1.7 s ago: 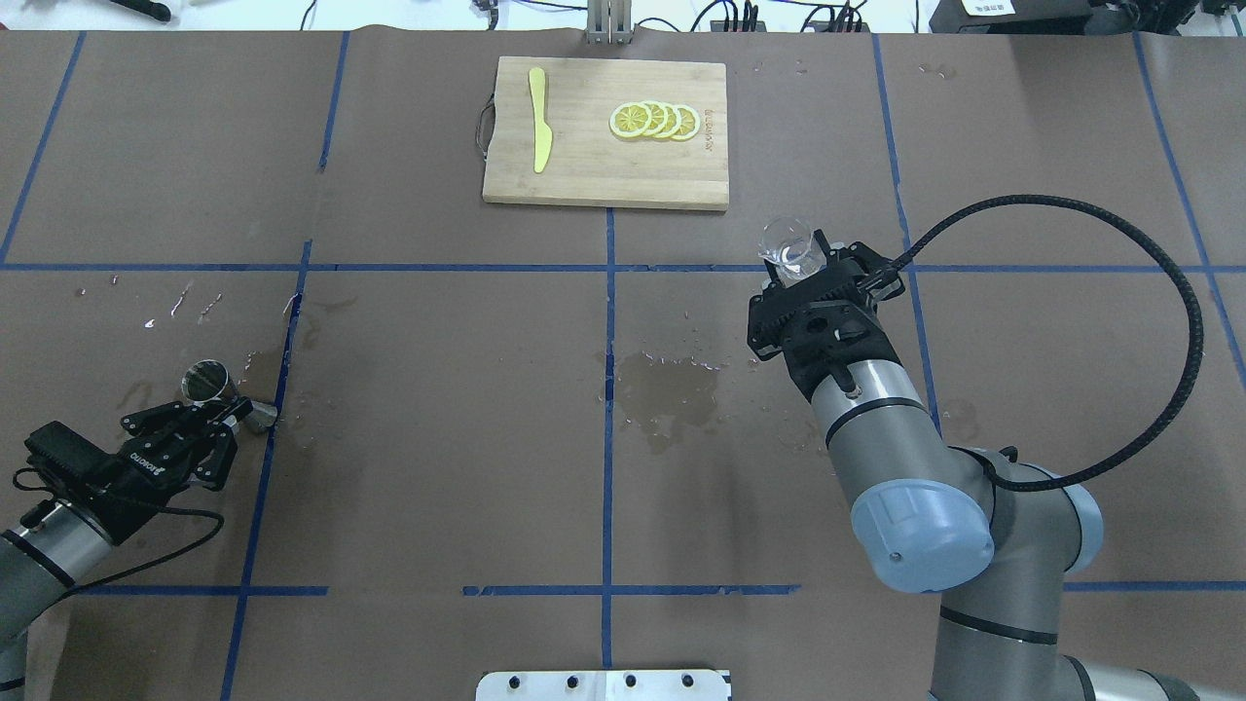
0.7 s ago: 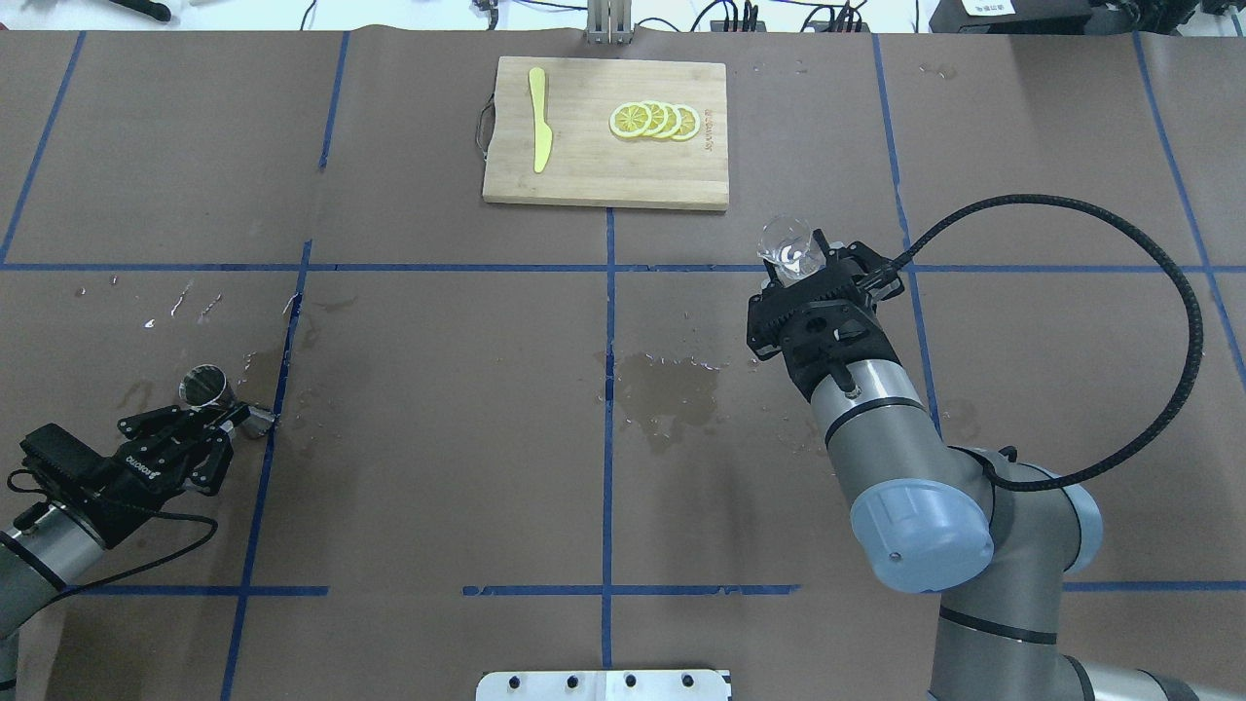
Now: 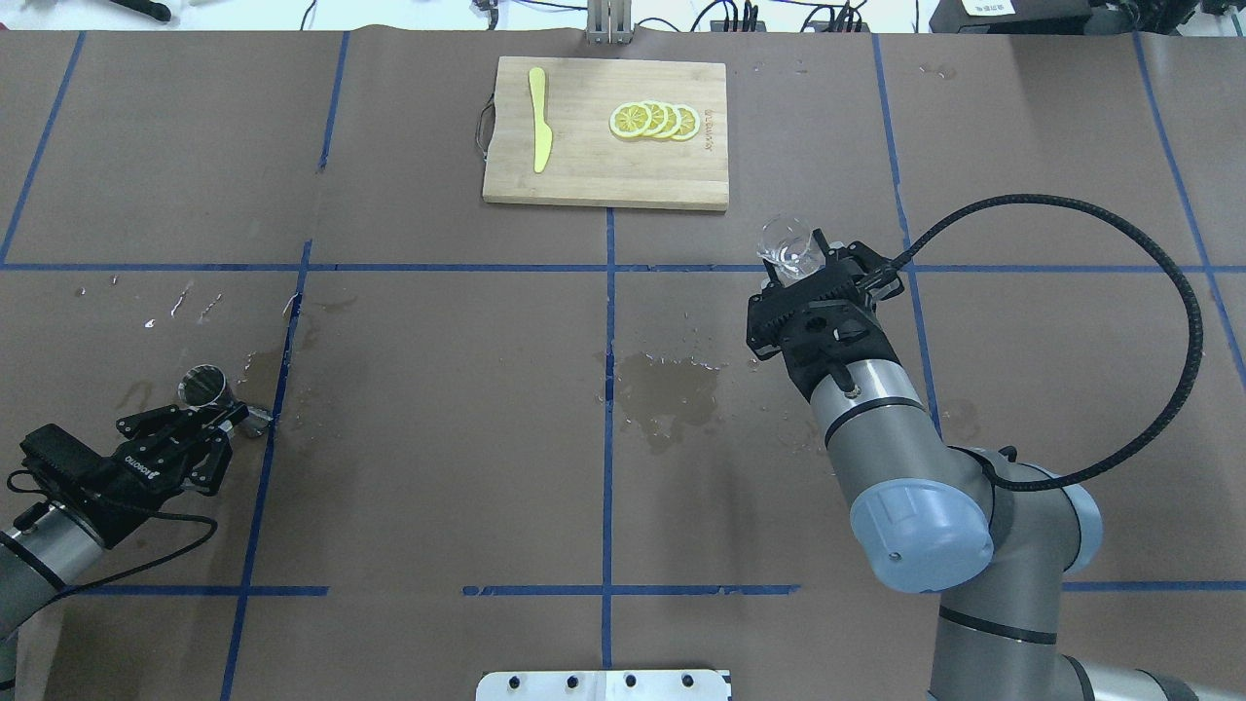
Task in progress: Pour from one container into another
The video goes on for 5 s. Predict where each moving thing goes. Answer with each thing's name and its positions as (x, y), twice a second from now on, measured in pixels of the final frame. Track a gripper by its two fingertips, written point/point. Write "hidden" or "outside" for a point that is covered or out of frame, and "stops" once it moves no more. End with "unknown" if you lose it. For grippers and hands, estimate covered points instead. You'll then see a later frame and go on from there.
robot's left gripper: (234, 398)/(247, 406) (231, 397)/(246, 407) (215, 392)/(254, 417) (200, 387)/(257, 423) (173, 365)/(233, 401) (148, 328)/(209, 369) (88, 249)/(149, 306) outside/(6, 223) outside outside outside

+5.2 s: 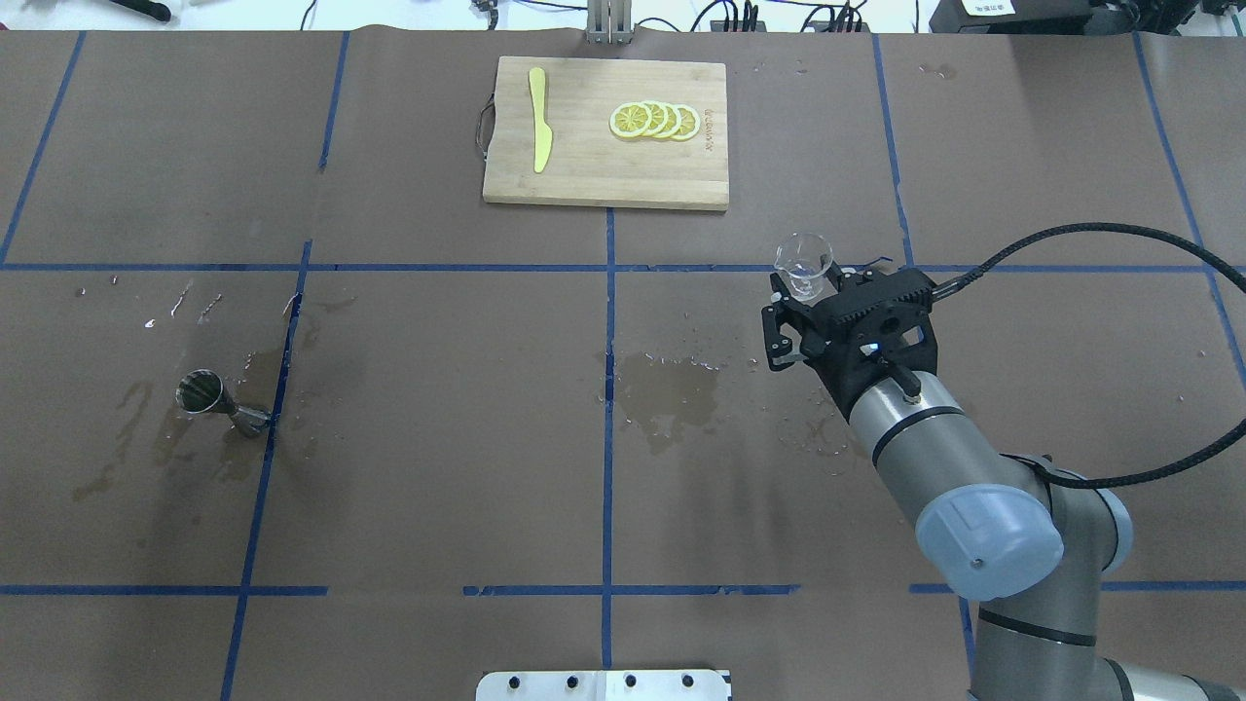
small clear glass: (804, 267) (859, 287) (902, 314) (939, 350) (951, 369) (960, 381) stops
robot's right gripper: (777, 276)/(821, 260) (826, 296)/(869, 284) (880, 314)/(920, 308) (907, 347)/(946, 342) (925, 371)/(964, 365) (928, 376)/(966, 372) (932, 379)/(970, 375) (930, 381)/(969, 378) (915, 388)/(986, 382) (926, 374)/(1000, 368) (947, 321)/(1023, 313)

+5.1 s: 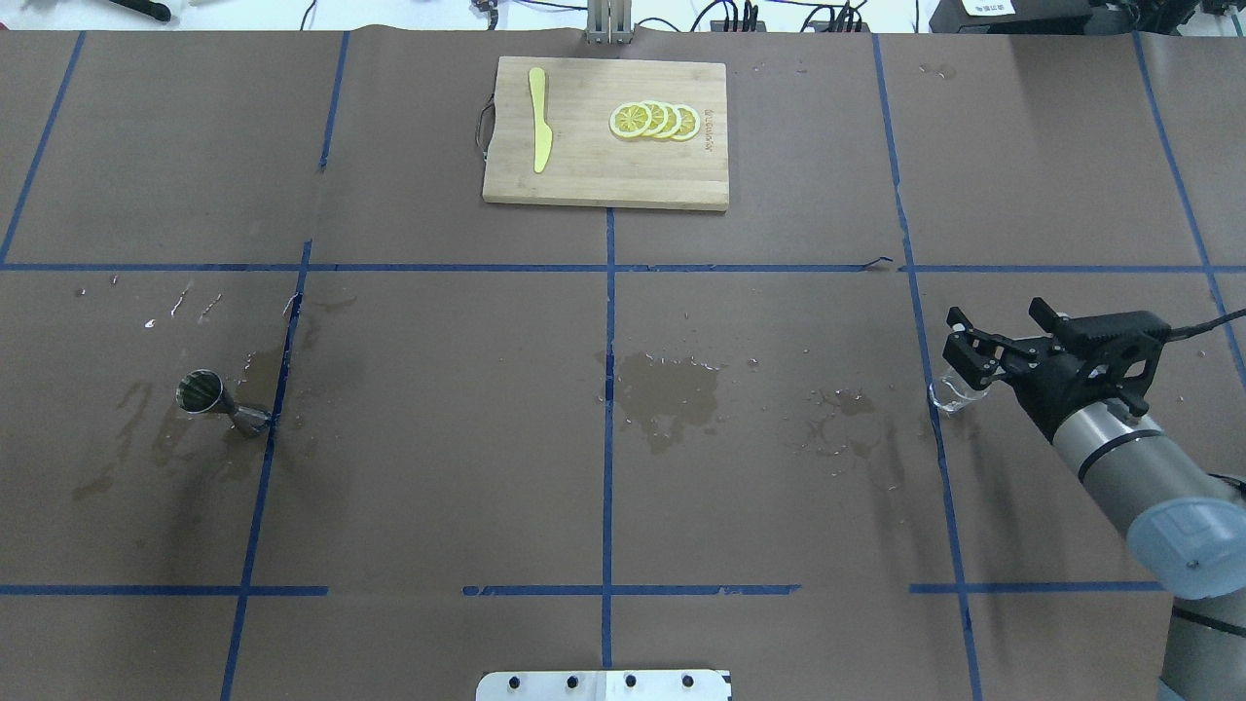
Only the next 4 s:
robot's right gripper: (956, 307)/(1032, 298) (1075, 251)/(1149, 242) outside outside outside outside stops

